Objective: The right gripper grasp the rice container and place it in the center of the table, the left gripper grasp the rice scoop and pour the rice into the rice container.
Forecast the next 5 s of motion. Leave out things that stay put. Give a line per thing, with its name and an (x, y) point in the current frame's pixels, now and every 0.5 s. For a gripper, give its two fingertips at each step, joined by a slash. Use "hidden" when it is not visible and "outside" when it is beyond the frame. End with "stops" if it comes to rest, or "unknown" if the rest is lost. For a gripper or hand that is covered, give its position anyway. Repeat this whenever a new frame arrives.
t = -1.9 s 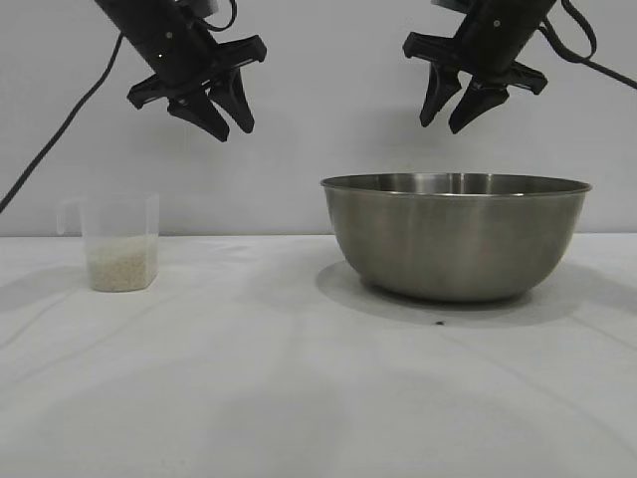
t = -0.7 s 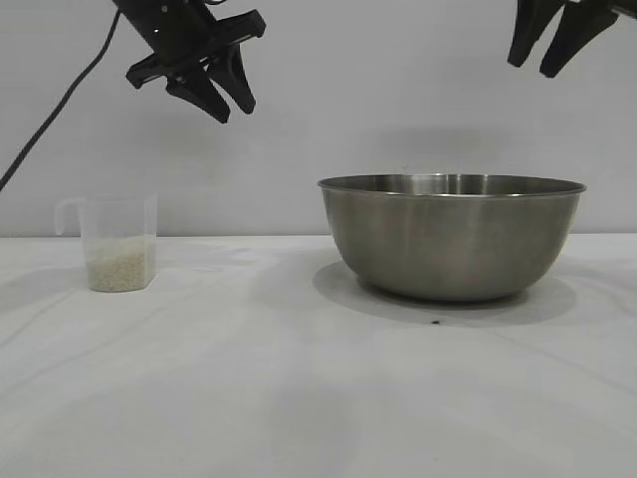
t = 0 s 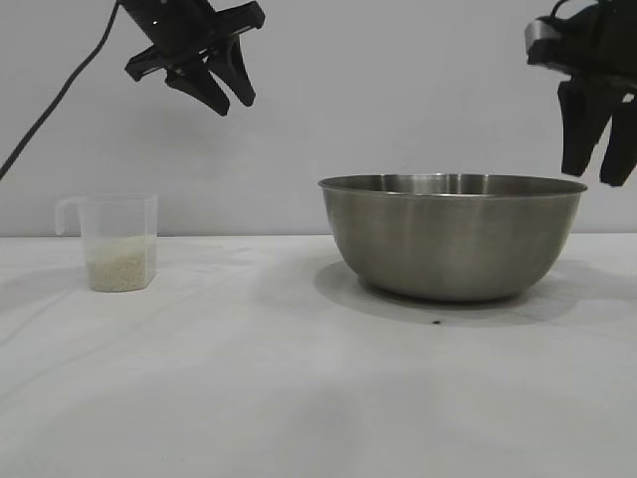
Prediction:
stainless steel bowl: (454, 235) (450, 235) (406, 246) (369, 256) (358, 259) stops
left gripper: (225, 115)/(250, 105) (225, 115)/(250, 105) (225, 115)/(250, 105) (225, 115)/(250, 105) (222, 115)/(247, 105) (212, 114)/(237, 104) (210, 114)/(235, 104) (204, 107)/(229, 98) (196, 100)/(222, 90) (187, 81)/(212, 71) (100, 62)/(132, 59)
right gripper: (572, 174)/(612, 184) (558, 202)/(580, 207) (507, 213)/(528, 216) (458, 197)/(496, 202) (465, 128)/(515, 132) outside outside outside outside outside outside

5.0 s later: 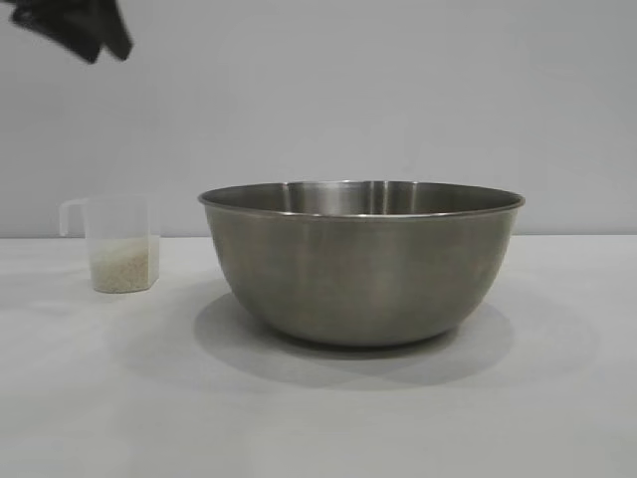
clear plastic measuring cup: (116, 242) (116, 242) (116, 242) (116, 242) (116, 242) (116, 242) (116, 242) (117, 242) (121, 242) (158, 208) (187, 108)
left gripper: (93, 61)/(125, 58) (71, 86)/(106, 82) (91, 77)/(124, 68) (20, 80)/(57, 73) (10, 104)/(35, 102) (29, 186)/(44, 182) (42, 231)/(49, 197) (68, 223)/(81, 212) (90, 211)/(105, 202) (126, 175)/(138, 169) (152, 77)/(163, 74)

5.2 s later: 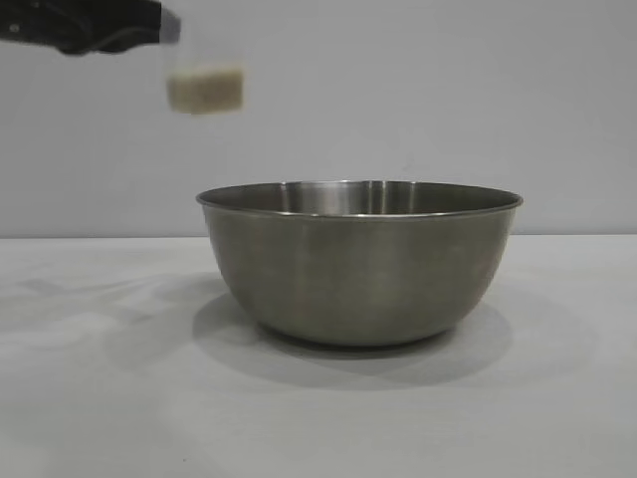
clear plastic measuring cup: (201, 60) (240, 62) (282, 83) (297, 112) (300, 131) (300, 139) (299, 151) (299, 150) (283, 116) (230, 91) (162, 127)
left gripper: (164, 30)/(175, 28) (219, 14)/(229, 7) (277, 22)/(283, 11) (296, 42)/(303, 29) (301, 69)/(309, 55) (304, 74)/(314, 60) (307, 86)/(317, 72) (304, 88)/(313, 74) (268, 63)/(274, 51) (206, 55)/(215, 46) (136, 95)/(147, 89)

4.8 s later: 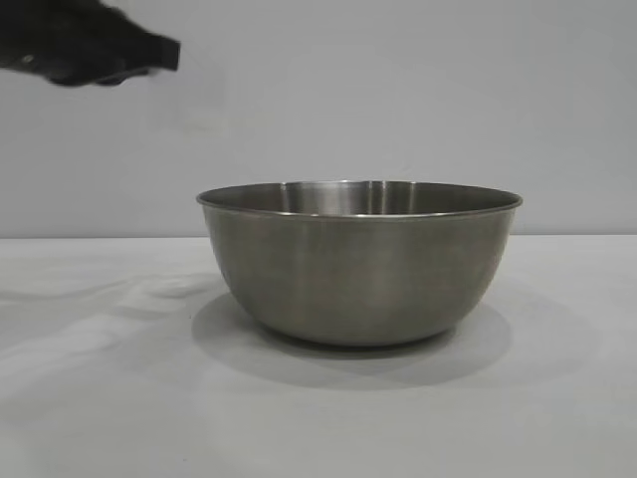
clear plastic measuring cup: (190, 86) (122, 187) (117, 259) stops
left gripper: (168, 60)/(178, 53) (91, 149)/(103, 143) (72, 233)/(85, 228) (21, 253)/(38, 246) outside outside outside outside outside outside outside

